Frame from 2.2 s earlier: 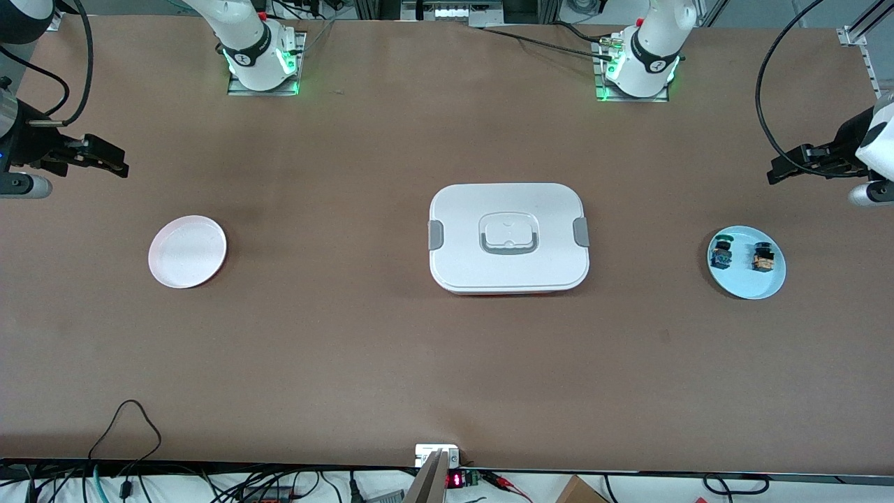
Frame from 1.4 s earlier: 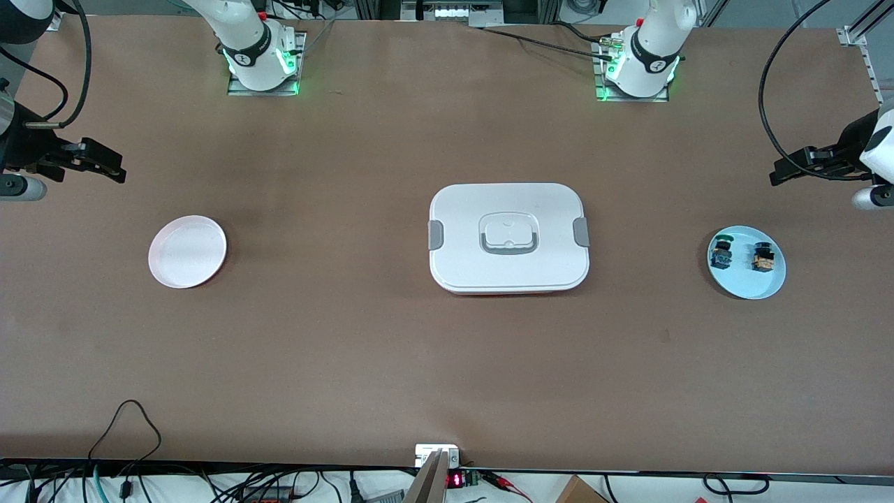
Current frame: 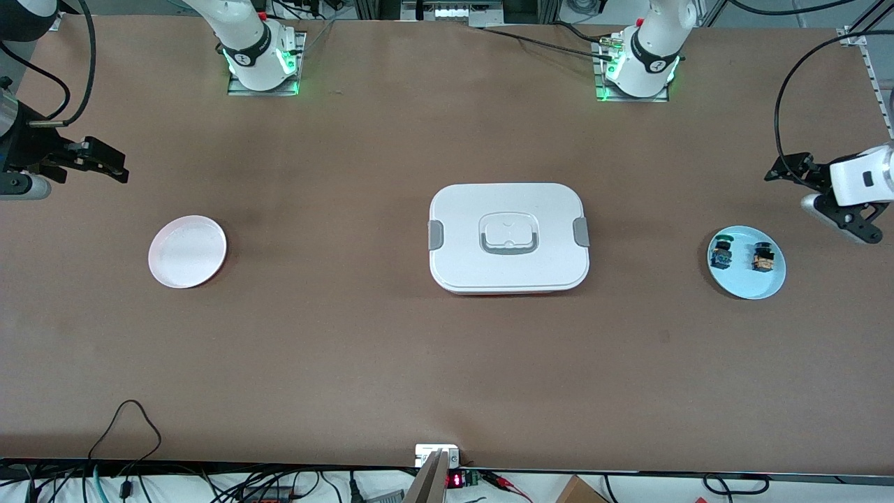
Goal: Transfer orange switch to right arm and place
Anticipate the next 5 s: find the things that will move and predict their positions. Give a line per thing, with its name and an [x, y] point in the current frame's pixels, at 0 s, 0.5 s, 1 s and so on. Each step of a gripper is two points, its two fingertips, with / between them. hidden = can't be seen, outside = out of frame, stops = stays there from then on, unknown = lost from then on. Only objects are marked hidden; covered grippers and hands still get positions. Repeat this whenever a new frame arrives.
orange switch: [763, 257] [763, 257] [763, 257] [763, 257] [763, 257] [763, 257] [763, 257] [763, 257] [765, 256] [775, 247] [762, 224]
robot's left gripper: [768, 177]/[804, 201] [764, 195]/[788, 228] [767, 220]/[777, 255] [761, 234]/[763, 269] [759, 239]/[759, 274] [761, 241]/[760, 275] [764, 241]/[764, 275] [763, 247]/[763, 273] [765, 247]/[765, 273] [775, 232]/[772, 261] [764, 208]/[758, 240]

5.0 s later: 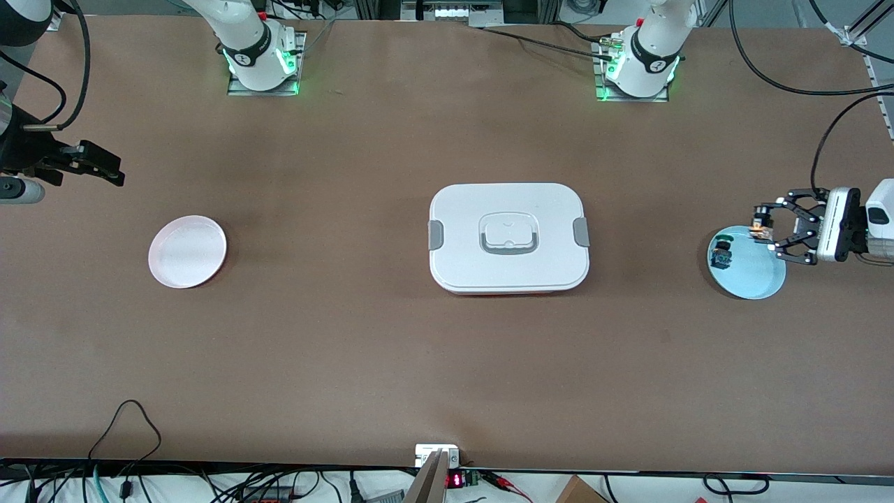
orange switch: [761, 224] [705, 209] [657, 170] [612, 141] [571, 132] [545, 129] [533, 130] stops
robot's left gripper: [762, 208]/[756, 239] [707, 189]/[697, 225] [657, 159]/[646, 200] [604, 112]/[599, 155] [570, 111]/[566, 155] [533, 108]/[531, 152] [527, 107]/[525, 150] stops
robot's right gripper: [63, 180]/[119, 181] [106, 182]/[151, 178] [171, 173]/[204, 159] [235, 164]/[255, 143] [304, 157]/[301, 138] [372, 154]/[370, 142] [438, 129]/[448, 112] [489, 113]/[497, 98] [489, 141]/[497, 122] [500, 145]/[507, 125] [523, 144]/[533, 124]

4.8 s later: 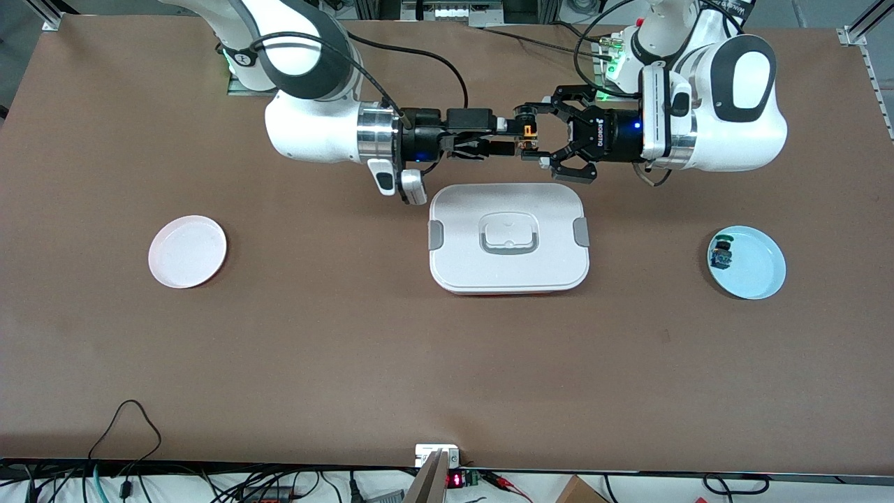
orange switch: [527, 130] [527, 130] [527, 130] [527, 130] [527, 128] [517, 130] [482, 149] [403, 172] [335, 178] [292, 179] [250, 192]
robot's left gripper: [524, 110]/[523, 153] [524, 111]/[523, 153] [524, 111]/[523, 152] [524, 111]/[523, 153] [527, 108]/[527, 158] [569, 132]/[573, 185] [655, 148]/[654, 197] [703, 157]/[695, 208] [745, 175]/[740, 229] [788, 193]/[806, 247] [868, 186]/outside
robot's right gripper: [515, 148]/[524, 128] [525, 143]/[536, 122] [530, 142]/[539, 126] [535, 140]/[540, 129] [535, 139]/[540, 128] [532, 138]/[537, 126] [491, 163]/[496, 151] [417, 186]/[418, 174] [341, 185]/[340, 175] [300, 181]/[305, 170] [231, 191]/[241, 178]

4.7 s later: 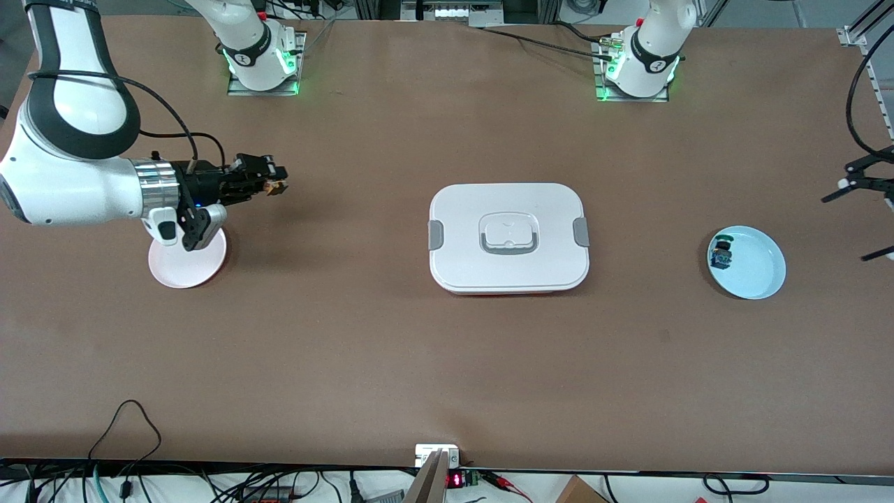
orange switch: [274, 179] [232, 201] [190, 224] [174, 237] [179, 242] [189, 245] stops
robot's left gripper: [829, 203]/[867, 256] [865, 165]/outside [815, 162]/[877, 176] [792, 168]/[849, 177] [780, 173]/[837, 176] [771, 172]/[828, 176] stops
robot's right gripper: [274, 183]/[282, 173] [199, 203]/[210, 188] [171, 234]/[178, 217] [172, 250]/[176, 233] [177, 253]/[180, 237] [187, 254]/[189, 239] [188, 257]/[191, 240] [169, 264]/[176, 230] [139, 273]/[153, 234] [131, 276]/[156, 235] [146, 241]/[180, 211]

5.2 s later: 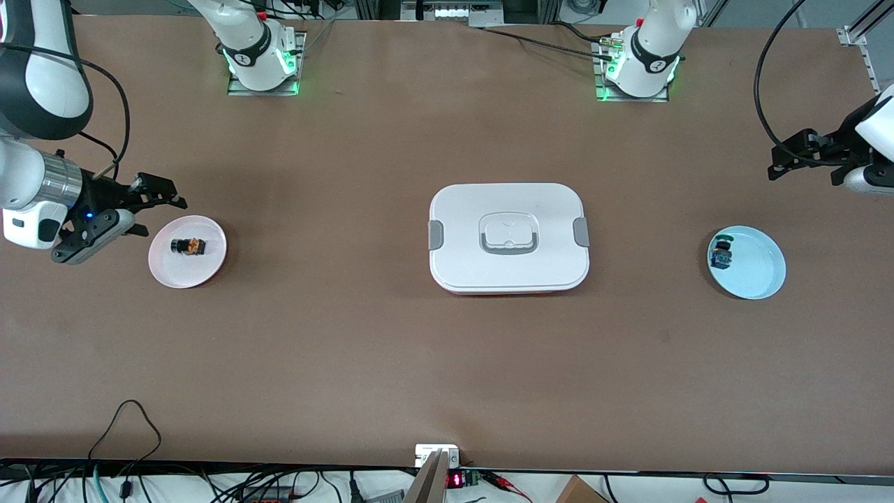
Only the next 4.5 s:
robot's right gripper: [147, 230]/[182, 205] [150, 173]/[193, 167] [82, 194]/[134, 193] [95, 206]/[146, 206] [84, 209]/[135, 211] [70, 187]/[123, 187] [68, 177]/[120, 178] [74, 178]/[126, 179] [63, 161]/[117, 162] [65, 158]/[119, 158]

